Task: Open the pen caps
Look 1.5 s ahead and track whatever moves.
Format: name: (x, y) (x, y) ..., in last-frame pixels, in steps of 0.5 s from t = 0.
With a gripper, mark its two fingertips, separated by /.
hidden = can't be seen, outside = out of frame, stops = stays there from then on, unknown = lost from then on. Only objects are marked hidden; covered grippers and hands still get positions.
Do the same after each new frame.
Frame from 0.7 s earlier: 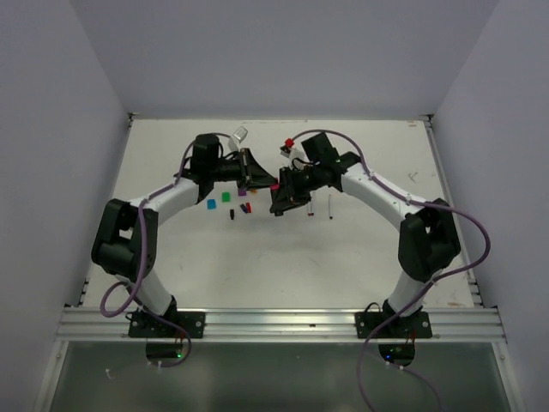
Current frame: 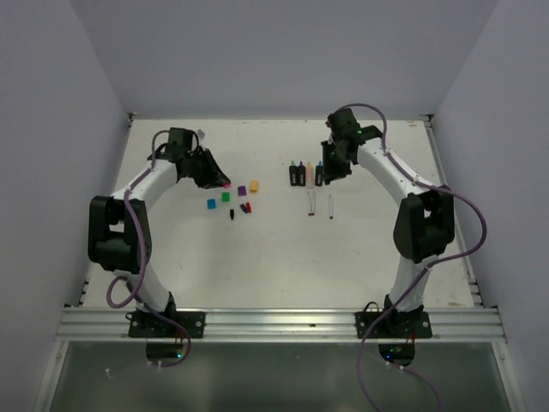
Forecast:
pink highlighter cap: (226, 185) (205, 202) (203, 211) (209, 203)
robot's left gripper: (227, 183)/(229, 181) (204, 202)/(206, 201) (203, 210)/(205, 209) (208, 202)/(211, 201)
robot's right gripper: (323, 178)/(326, 178) (333, 171)/(336, 172) (330, 180)/(333, 181) (324, 175)/(332, 177)

